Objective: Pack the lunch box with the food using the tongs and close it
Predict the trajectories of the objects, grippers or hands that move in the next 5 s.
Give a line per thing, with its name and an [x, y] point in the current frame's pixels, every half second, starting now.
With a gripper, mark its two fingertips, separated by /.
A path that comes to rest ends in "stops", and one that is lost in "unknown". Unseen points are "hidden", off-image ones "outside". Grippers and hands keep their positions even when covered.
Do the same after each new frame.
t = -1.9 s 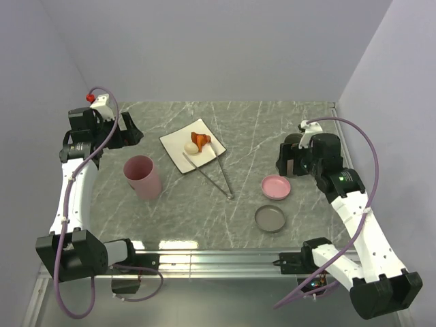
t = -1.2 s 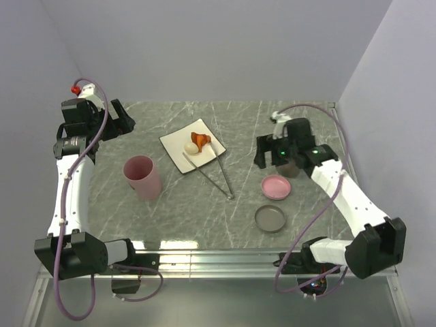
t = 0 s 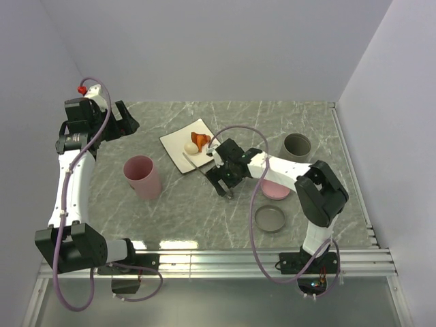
metal tongs: [213, 173] [213, 173] [213, 173] [213, 173] [213, 173] [213, 173] [212, 174] [214, 172] [217, 170] [219, 163] [209, 160]
robot's left gripper: [116, 130]/[138, 124] [118, 130]/[139, 124] [118, 130]/[140, 124] [121, 132]/[142, 127] [122, 133]/[143, 128] [123, 133]/[144, 128] [124, 133]/[144, 128] [124, 134]/[145, 130] [128, 134]/[148, 131] [131, 134]/[150, 132] [132, 131]/[151, 130]
robot's right gripper: [219, 193]/[235, 180] [214, 190]/[230, 177] [212, 190]/[228, 178] [210, 187]/[226, 175] [210, 186]/[225, 175] [210, 186]/[225, 174] [208, 183]/[223, 172] [213, 186]/[226, 176] [212, 179]/[225, 169] [216, 172]/[228, 160] [204, 162]/[212, 151]

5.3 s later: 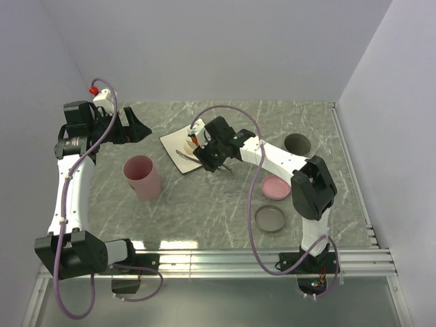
metal tongs: [203, 158] [204, 151] [206, 153] [206, 156] [205, 156] [205, 148] [190, 163] [173, 169] [171, 170] [190, 149] [210, 135]
round white bun: [191, 148] [191, 148] [191, 147] [189, 147] [187, 147] [182, 136] [163, 153] [146, 161] [142, 173] hidden hidden
robot's left gripper: [132, 131]/[151, 130] [132, 131]/[151, 130] [133, 131]/[151, 130] [133, 131]/[152, 131] [133, 131]/[152, 131] [129, 128]/[146, 125] [124, 127]/[139, 122] stops
robot's right gripper: [206, 168]/[213, 159] [205, 160]/[213, 151] [208, 163]/[215, 156] [209, 166]/[215, 159] [208, 167]/[213, 162] [208, 157]/[214, 151] [197, 173]/[201, 165] [177, 180]/[181, 172] [174, 181]/[180, 170] [178, 172]/[183, 162] [214, 145]/[222, 138]

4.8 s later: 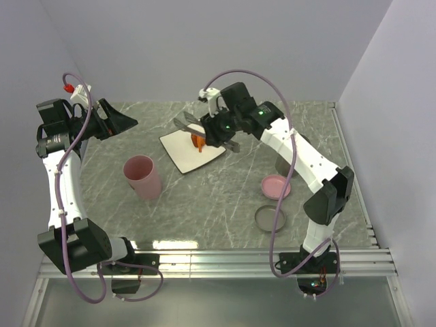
metal tongs: [204, 133] [221, 139] [228, 145] [228, 147] [225, 147] [224, 147] [222, 144] [222, 141] [245, 136] [289, 138] [305, 152]
small orange-red food piece: hidden [206, 139] [206, 139] [206, 139] [207, 139] [206, 139] [203, 137] [202, 134] [222, 122] [266, 117] [283, 129]
robot's right gripper: [206, 144]/[213, 137] [225, 147]/[233, 141] [230, 153]/[237, 148] [229, 157]/[236, 152] [226, 157]/[233, 152] [226, 157]/[232, 151] [225, 154]/[230, 151] [225, 150]/[229, 148] [241, 144]/[245, 141] [297, 149]/[302, 147] [316, 162]/[322, 161]

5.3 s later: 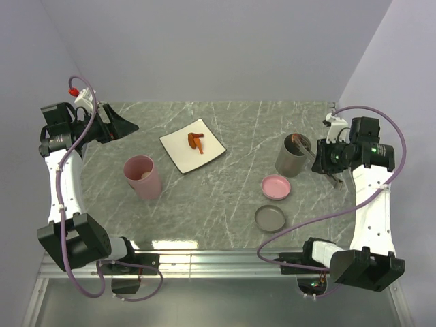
metal tongs: [317, 161] [318, 161] [319, 155] [291, 141] [239, 145] [217, 141] [214, 143] [213, 144] [213, 144] [221, 137] [263, 130]
orange chicken drumstick: [198, 144] [198, 144] [198, 144] [198, 144] [198, 144] [198, 144] [198, 144] [198, 144] [198, 144] [201, 134] [240, 119]
robot's right gripper: [313, 169]/[319, 168] [315, 170]/[320, 169] [315, 167]/[324, 165] [291, 152]/[300, 149] [241, 155]/[248, 151] [219, 151]/[226, 146] [216, 152]/[224, 147] [215, 154]/[221, 150] [215, 152]/[220, 149] [219, 147]/[224, 144] [259, 137]/[265, 135]

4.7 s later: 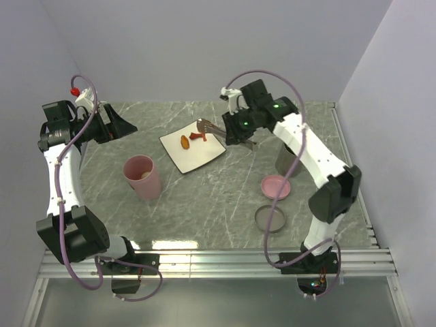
metal tongs: [224, 134] [280, 133] [315, 148] [319, 153] [319, 154] [299, 142] [247, 136] [205, 142] [202, 148] stops
orange chicken drumstick: [202, 130] [257, 118] [294, 131] [299, 141] [295, 145] hidden hidden hidden hidden hidden hidden
robot's right gripper: [227, 143]/[232, 140] [284, 142]/[289, 139] [315, 155]/[322, 154] [316, 163]/[322, 162] [314, 162]/[324, 160] [304, 151]/[314, 148] [246, 146]/[253, 141] [206, 151]/[212, 147] [204, 157]/[210, 153] [203, 163]/[211, 158] [200, 159]/[207, 154]

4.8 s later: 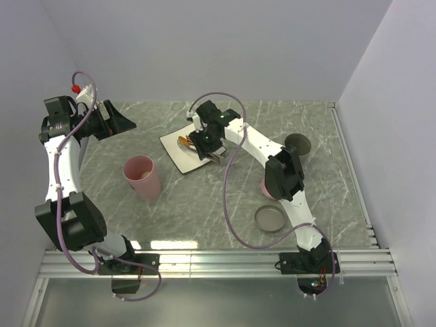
metal tongs: [200, 150] [200, 149] [201, 146] [207, 138] [258, 145] [311, 152] [316, 156] [316, 153] [274, 135] [228, 134] [211, 135]
oval orange-brown chicken wing: [184, 142] [184, 141] [185, 139] [189, 131] [242, 132] [296, 133] [302, 139] hidden hidden hidden hidden
robot's right gripper: [201, 159]/[208, 155] [201, 160]/[207, 156] [202, 154]/[207, 150] [211, 147]/[216, 143] [267, 135]/[273, 132] [308, 159]/[315, 158] [313, 165]/[320, 165] [310, 162]/[322, 162] [278, 141]/[287, 137] [228, 142]/[235, 137] [214, 144]/[220, 137]

